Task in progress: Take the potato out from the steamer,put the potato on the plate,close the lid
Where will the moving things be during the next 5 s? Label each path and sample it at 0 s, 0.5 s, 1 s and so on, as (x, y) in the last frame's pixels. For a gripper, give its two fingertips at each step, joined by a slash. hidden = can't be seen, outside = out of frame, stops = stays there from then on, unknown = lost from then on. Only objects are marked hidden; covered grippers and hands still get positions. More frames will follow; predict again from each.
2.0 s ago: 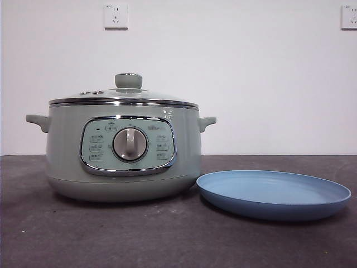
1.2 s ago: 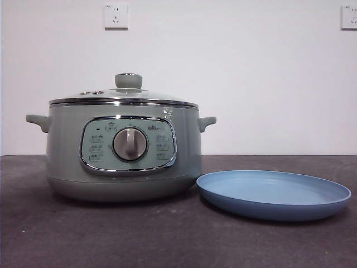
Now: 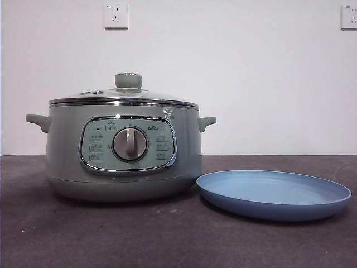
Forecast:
glass steamer lid with knob: (124, 94) (124, 94) (124, 94) (124, 94) (124, 94) (114, 74) (88, 23) hidden hidden hidden hidden
left gripper: outside (43, 6)/(71, 1) (97, 52)/(127, 33) (115, 88)/(149, 80) (120, 89)/(146, 87) (122, 89)/(146, 87) outside outside outside outside outside
right gripper: outside outside outside outside outside outside (275, 0)/(302, 12) (161, 7)/(200, 45) (104, 61)/(154, 85) (109, 122)/(158, 132) (111, 144)/(144, 150)

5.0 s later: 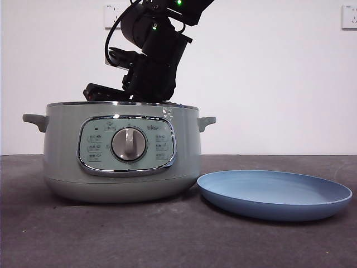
glass steamer lid with knob: hidden hidden hidden hidden hidden hidden hidden (68, 7) (83, 22) (110, 64) (120, 88)
orange-brown potato: hidden hidden (154, 43) (223, 23) (257, 96) (272, 164) (282, 181) stops
left gripper: outside outside outside outside outside outside outside outside (86, 4)/(112, 4) (108, 49)/(134, 49) (118, 81)/(143, 80)
right gripper: (112, 145)/(144, 151) (113, 140)/(146, 146) (133, 38)/(172, 48) (200, 18)/(244, 21) (233, 101)/(277, 92) (246, 168)/(290, 161) (255, 185)/(302, 179) (253, 178)/(306, 177) (256, 121)/(310, 128) outside outside

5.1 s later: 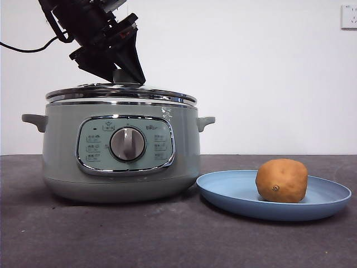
left gripper: (119, 84)/(144, 84) (121, 88)/(146, 86) (119, 83)/(149, 76) (105, 45)/(138, 26) outside outside outside outside outside outside outside

